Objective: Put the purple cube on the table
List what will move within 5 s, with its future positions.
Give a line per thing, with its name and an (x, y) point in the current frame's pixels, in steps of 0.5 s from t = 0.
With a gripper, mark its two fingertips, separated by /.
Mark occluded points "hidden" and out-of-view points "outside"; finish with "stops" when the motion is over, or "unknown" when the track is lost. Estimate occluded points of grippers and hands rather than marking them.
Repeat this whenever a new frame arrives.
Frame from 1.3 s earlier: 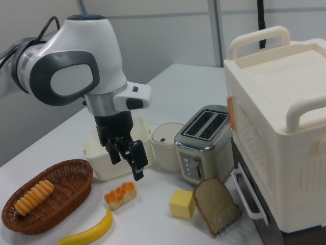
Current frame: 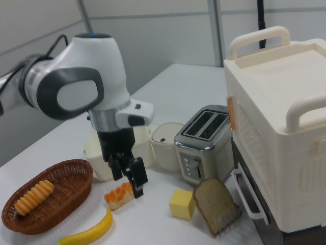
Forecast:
gripper: (138, 194)/(119, 179) (155, 220)/(140, 197) (161, 228)/(147, 202) outside/(160, 220) outside outside outside outside outside outside outside

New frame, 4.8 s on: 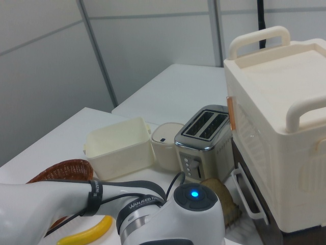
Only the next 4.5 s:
purple cube: hidden hidden hidden (192, 234) (176, 234) (159, 234) (143, 234) stops
gripper: outside outside outside (201, 243)/(190, 228) (166, 211)/(156, 200) (147, 210)/(137, 201) (149, 209)/(131, 196) (156, 192)/(139, 179) (134, 164)/(117, 153) (126, 167)/(106, 156)

